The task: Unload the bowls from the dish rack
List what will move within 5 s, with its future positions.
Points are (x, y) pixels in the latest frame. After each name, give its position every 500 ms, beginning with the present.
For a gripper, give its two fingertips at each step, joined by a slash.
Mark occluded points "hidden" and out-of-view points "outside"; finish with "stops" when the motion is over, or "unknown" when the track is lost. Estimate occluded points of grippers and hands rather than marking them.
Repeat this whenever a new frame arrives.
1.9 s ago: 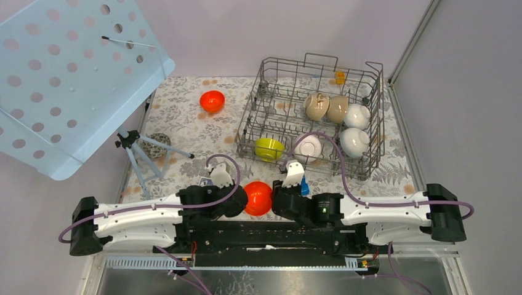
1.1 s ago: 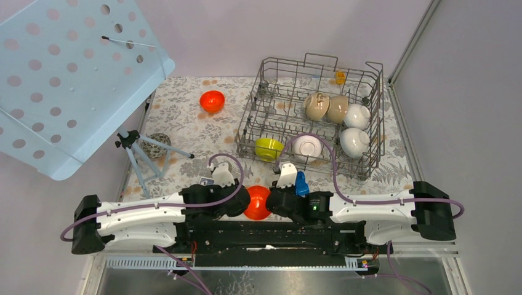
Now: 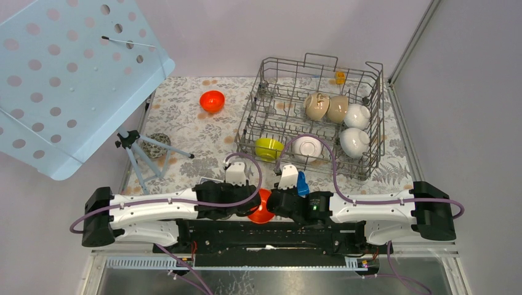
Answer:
orange bowl: (260, 206) (260, 205) (261, 182) (250, 133) (232, 97) (222, 88) (218, 88) (215, 91) (212, 94) stops
robot's left gripper: (240, 202)/(247, 202) (245, 204)/(245, 204) (245, 193)/(245, 193) (227, 130)/(227, 130) (219, 104)/(219, 104) (212, 100)/(212, 100) (211, 100)/(211, 100) (209, 99)/(209, 99) (204, 107)/(204, 107) stops
robot's right gripper: (275, 199)/(275, 199) (276, 199)/(276, 199) (262, 205)/(282, 197) (271, 219)/(283, 205) (266, 229)/(277, 214) (264, 229)/(276, 214) (267, 228)/(279, 214) (268, 229)/(280, 214) stops

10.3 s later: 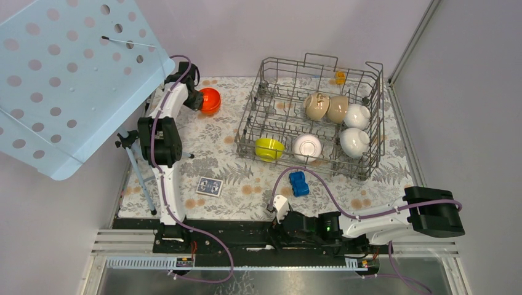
robot's left gripper: (200, 108)/(200, 108) (199, 110)/(200, 109) (199, 112)/(203, 105) (203, 109)/(209, 96) (226, 111)/(237, 95) (229, 122)/(245, 110) (239, 145)/(258, 140) (238, 144)/(256, 144) (234, 146)/(253, 145) (234, 146)/(253, 147) (234, 151)/(253, 154)
robot's right gripper: (265, 239)/(278, 222) (265, 239)/(278, 222) (265, 239)/(278, 222) (265, 241)/(277, 223) (266, 244)/(278, 225) (265, 242)/(277, 224) (262, 227)/(277, 208) (270, 145)/(297, 136) (295, 117)/(318, 120) (272, 133)/(288, 127) (272, 129)/(281, 124)

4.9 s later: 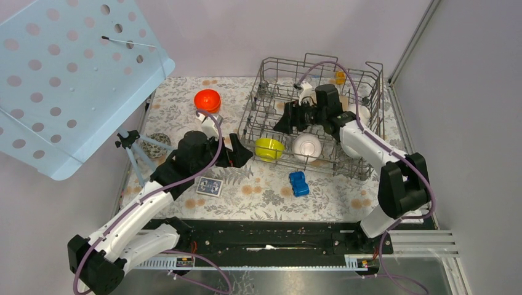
yellow-green bowl: (269, 149) (269, 149) (269, 149) (271, 149) (271, 151) (271, 145) (272, 135) (274, 124) (276, 133) (283, 166) (282, 190)
robot's left gripper: (233, 151)/(252, 153) (235, 153)/(253, 156) (236, 154)/(254, 156) (237, 155)/(255, 157) (237, 156)/(255, 158) (237, 156)/(255, 158) (236, 156)/(255, 158) (237, 154)/(255, 156) (236, 159)/(254, 158) (227, 164)/(247, 160) (233, 164)/(253, 163)
robot's right gripper: (274, 129)/(284, 124) (267, 134)/(274, 132) (266, 141)/(271, 140) (265, 143)/(267, 143) (264, 143)/(265, 143) (264, 134)/(264, 134) (266, 123)/(266, 123) (270, 111)/(270, 111) (261, 127)/(262, 126) (277, 177)/(278, 175) (272, 205)/(272, 203)

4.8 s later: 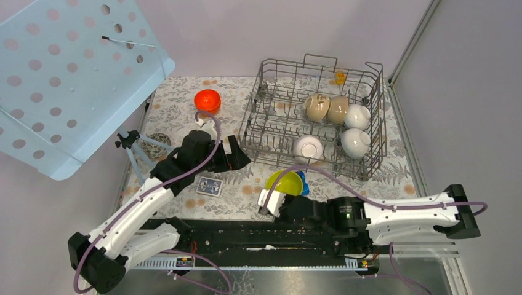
yellow-green bowl: (284, 187) (277, 196) (274, 203) (274, 205) (272, 204) (265, 197) (258, 191) (253, 193) (251, 194) (252, 196) (254, 198)
robot's left gripper: (230, 163)/(250, 160) (247, 171)/(266, 177) (252, 187)/(268, 196) (254, 198)/(265, 205) (262, 203)/(263, 203) (255, 197)/(255, 197) (244, 192)/(244, 192) (239, 198)/(239, 198) (239, 198)/(239, 198) (236, 200)/(242, 198) (230, 197)/(241, 195)
robot's right gripper: (272, 200)/(272, 198) (267, 210)/(267, 208) (265, 219)/(265, 217) (263, 221)/(264, 219) (262, 222)/(262, 220) (256, 231)/(271, 206) (267, 192)/(290, 185) (264, 190)/(279, 187) (263, 192)/(270, 190) (267, 192)/(267, 192) (269, 194)/(269, 194)

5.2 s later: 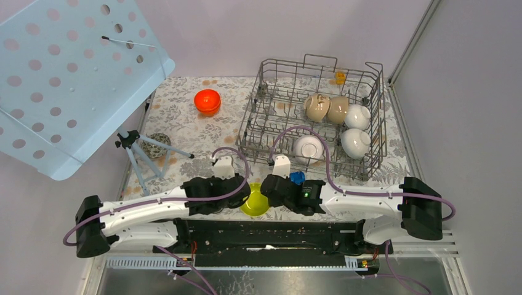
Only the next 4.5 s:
yellow-green bowl: (254, 200) (254, 200) (252, 196) (253, 178) (253, 175) (253, 177) (253, 177) (276, 126) (314, 81) (374, 81)
robot's left gripper: (231, 196)/(241, 195) (240, 197)/(240, 197) (237, 194)/(237, 194) (238, 173)/(238, 173) (237, 172)/(237, 172) (238, 175)/(238, 175) (238, 175)/(239, 175) (229, 160)/(252, 158) (228, 155)/(249, 157) (226, 166)/(247, 168)
robot's right gripper: (269, 194)/(269, 194) (269, 194)/(269, 194) (258, 197)/(279, 189) (271, 195)/(289, 184) (262, 184)/(281, 175) (262, 174)/(276, 169) (268, 171)/(269, 171) (276, 136)/(276, 136) (346, 71)/(347, 71) (420, 78)/(420, 78)

